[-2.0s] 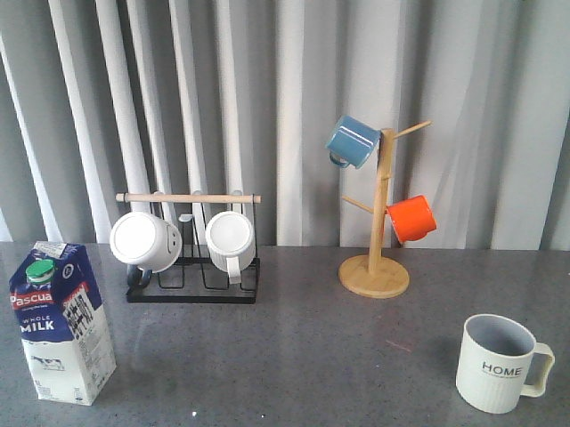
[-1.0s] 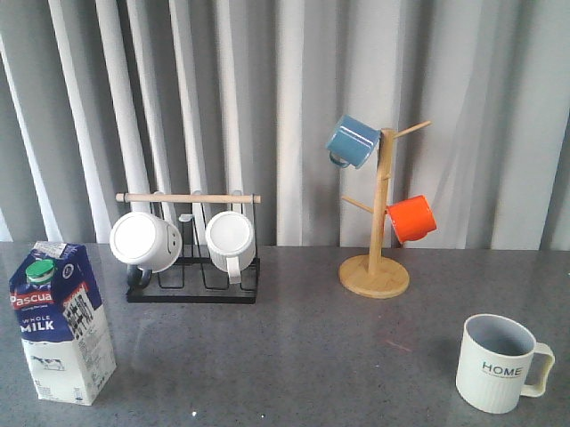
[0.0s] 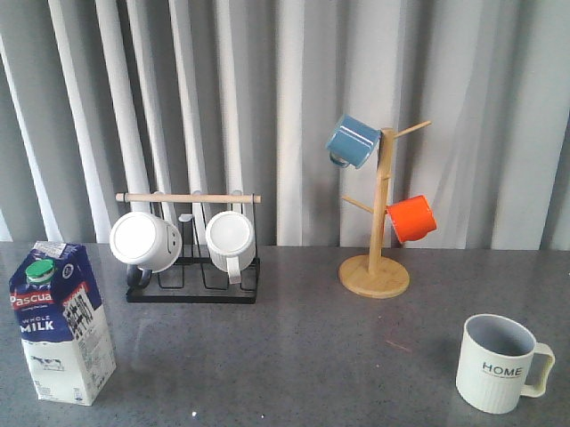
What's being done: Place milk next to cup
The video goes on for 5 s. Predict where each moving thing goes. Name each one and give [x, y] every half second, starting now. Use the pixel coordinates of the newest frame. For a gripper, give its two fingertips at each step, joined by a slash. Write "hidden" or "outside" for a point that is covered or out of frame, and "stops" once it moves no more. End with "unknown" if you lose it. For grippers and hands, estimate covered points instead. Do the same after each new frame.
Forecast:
white HOME mug: [499, 364] [499, 364] [499, 364] [499, 364] [499, 364] [499, 364] [499, 364] [499, 364] [473, 362] [408, 358] [343, 354]
robot's right gripper: outside outside outside outside outside [558, 380]/outside [560, 402]/outside [551, 388]/outside [544, 369]/outside [474, 350]/[475, 350] [356, 335]/[358, 334]

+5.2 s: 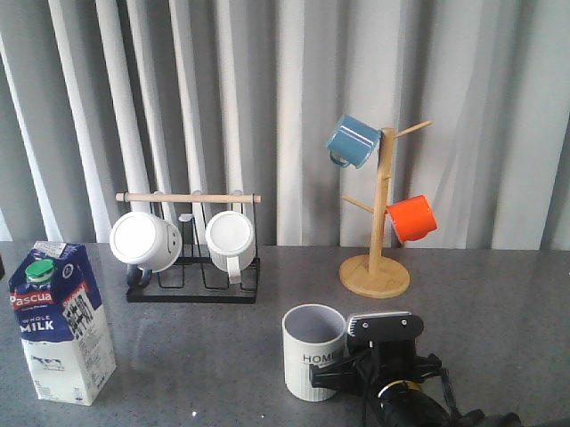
blue and white milk carton: [62, 324] [62, 324] [62, 324] [62, 324] [62, 324] [62, 324] [62, 324] [62, 324] [64, 318] [68, 301] [72, 284]
robot's left gripper: outside outside outside outside outside outside outside/[54, 221] [27, 263]/[85, 260] [46, 272]/[86, 270] [52, 271]/[78, 269] [45, 235]/[72, 231]
robot's right gripper: [353, 340]/[357, 340] [340, 353]/[360, 351] [373, 363]/[396, 357] [514, 225]/[537, 219] outside stops

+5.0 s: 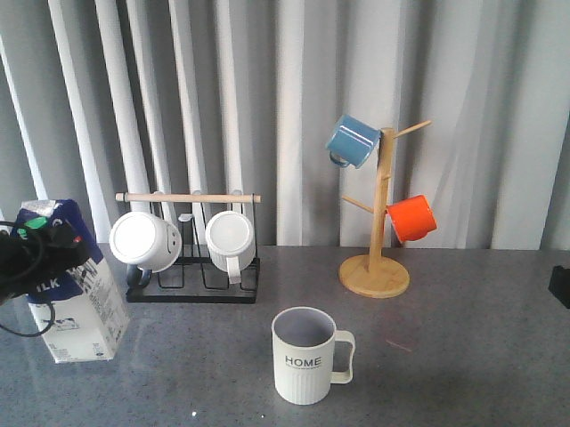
blue and white milk carton: [72, 283] [143, 286] [206, 310] [233, 323] stops
robot's left gripper: [46, 232]/[74, 228] [101, 223]/[131, 217] [203, 262]/[232, 261] [221, 279]/[249, 279] [221, 279]/[248, 278] [221, 279]/[248, 278] [198, 270]/[255, 272] [172, 168]/[184, 166] [205, 154]/[205, 154] [323, 234]/[323, 234] [50, 339]/[50, 339]

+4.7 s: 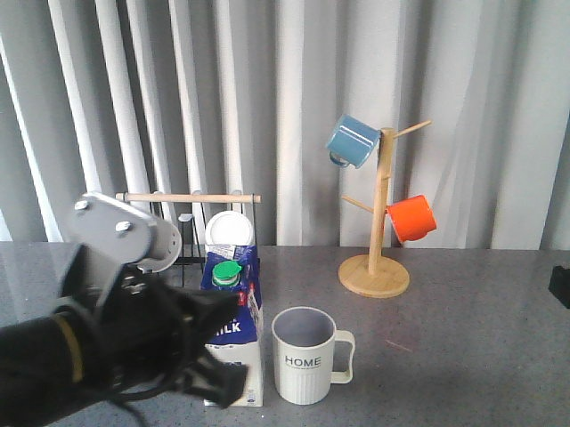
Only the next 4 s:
robot's left gripper: [249, 303]/[249, 303] outside outside outside stops

